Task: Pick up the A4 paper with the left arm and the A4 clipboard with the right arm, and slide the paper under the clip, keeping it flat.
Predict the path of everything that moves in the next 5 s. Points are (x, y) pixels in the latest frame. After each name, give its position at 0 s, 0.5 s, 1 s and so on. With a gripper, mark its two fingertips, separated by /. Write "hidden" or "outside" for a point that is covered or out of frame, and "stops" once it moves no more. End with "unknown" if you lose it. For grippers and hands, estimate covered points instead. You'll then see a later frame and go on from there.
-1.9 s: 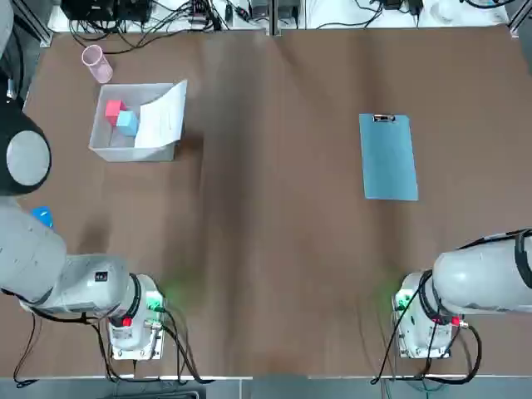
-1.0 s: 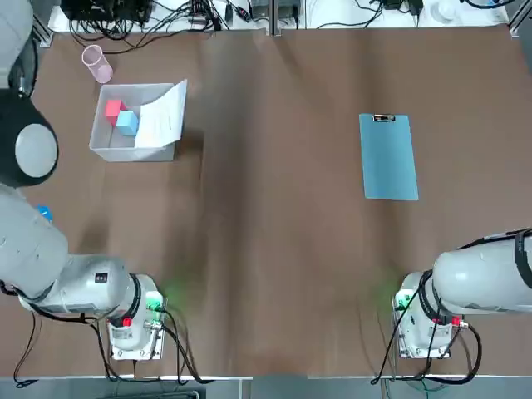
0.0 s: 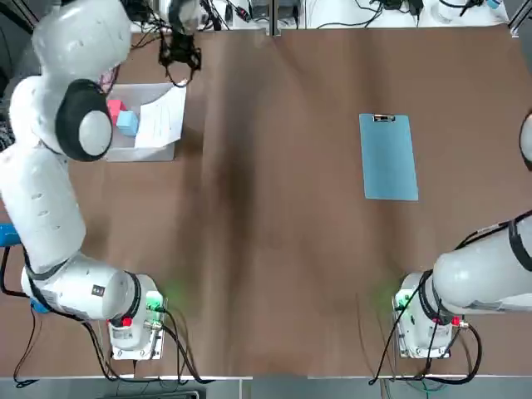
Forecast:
white A4 paper sheet: (161, 117) (161, 117) (161, 117) (161, 117) (161, 117) (159, 117) (155, 110) (152, 96) (147, 86) (141, 82) (142, 81)
left gripper: (166, 67)/(179, 71) (173, 91)/(181, 99) (172, 102)/(179, 111) (172, 107)/(179, 116) (171, 111)/(175, 116) (170, 114)/(172, 116) (162, 103)/(163, 105) (152, 78)/(153, 79) (144, 59)/(146, 60) (136, 50)/(139, 50) (133, 46)/(136, 46)
right gripper: (460, 16)/(457, 5) (433, 52)/(418, 31) (412, 79)/(399, 56) (400, 98)/(390, 76) (393, 113)/(386, 91) (390, 123)/(384, 102) (388, 127)/(383, 107) (387, 129)/(382, 109) (385, 128)/(380, 114) (384, 126)/(380, 118) (381, 123)/(379, 119)

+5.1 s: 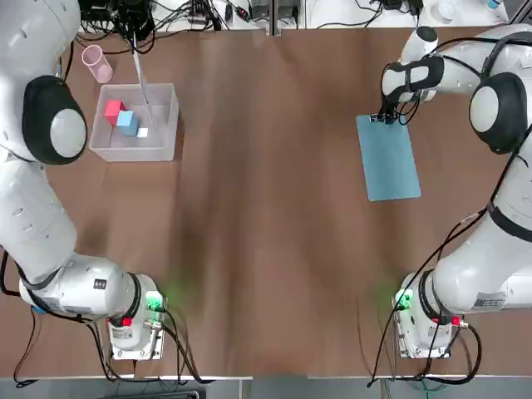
white A4 paper sheet: (142, 81) (138, 81) (140, 82) (142, 83) (139, 81) (145, 80) (155, 71) (165, 61) (174, 51) (179, 46) (183, 42)
blue A4 clipboard: (387, 156) (387, 156) (385, 135) (368, 90) (330, 91) (304, 104) (288, 122) (280, 131) (278, 135) (278, 139) (278, 144)
left gripper: (133, 46)/(136, 46) (127, 45)/(129, 45) (126, 44)/(129, 44) (128, 45)/(131, 45) (126, 43)/(129, 43) (131, 43)/(134, 43) (143, 40)/(146, 40) (156, 39)/(158, 39) (169, 39)/(171, 38) (173, 34)/(176, 33) (178, 29)/(180, 29)
right gripper: (381, 122)/(379, 119) (379, 120)/(377, 117) (374, 100)/(372, 97) (353, 67)/(352, 64) (322, 69)/(320, 66) (296, 76)/(295, 73) (282, 92)/(281, 89) (276, 100)/(275, 97) (275, 102)/(274, 99) (277, 105)/(275, 101) (278, 108)/(276, 103)

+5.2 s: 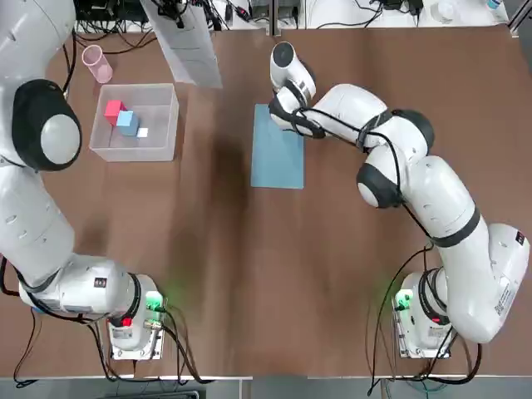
white A4 paper sheet: (185, 40) (187, 41) (209, 41) (235, 40) (262, 39) (267, 56) (272, 72) (276, 86) (276, 92) (275, 100) (276, 109)
left gripper: (180, 27)/(182, 27) (182, 27)/(184, 27) (204, 27)/(206, 26) (231, 26)/(233, 26) (258, 26)/(259, 25) (265, 44)/(266, 43) (272, 62)/(274, 61) (278, 78)/(279, 76) (278, 87)/(279, 86) (277, 101)/(279, 100) (278, 113)/(280, 111)

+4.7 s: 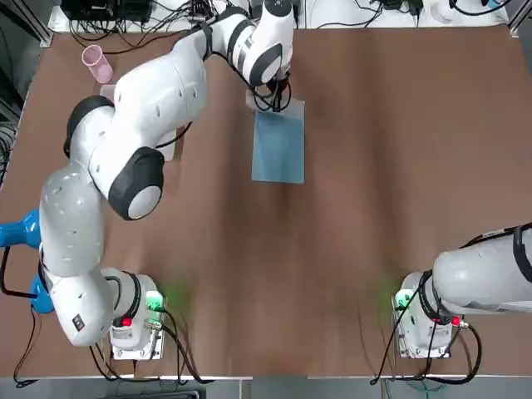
white A4 paper sheet: (275, 105) (277, 112) (281, 120) (284, 123) (282, 118) (282, 116) (281, 115) (280, 113) (281, 116) (280, 128) (279, 146)
left gripper: (277, 108)/(278, 106) (279, 116)/(281, 115) (283, 124)/(285, 123) (286, 127)/(287, 126) (283, 121)/(284, 119) (282, 120)/(284, 119) (282, 119)/(283, 117) (280, 115)/(282, 114) (282, 117)/(283, 114) (282, 118)/(283, 111) (281, 116)/(282, 104)

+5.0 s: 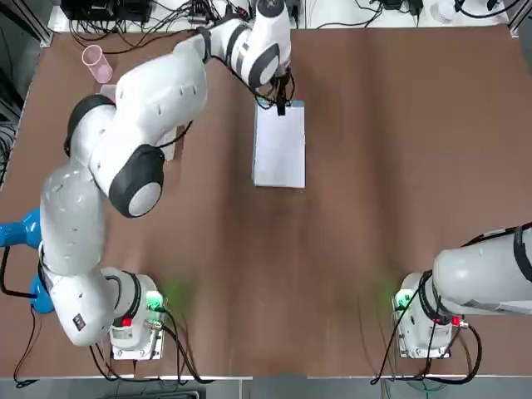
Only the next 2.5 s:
left gripper: (281, 116)/(282, 104) (259, 88)/(260, 78) (214, 57)/(211, 47) outside outside outside

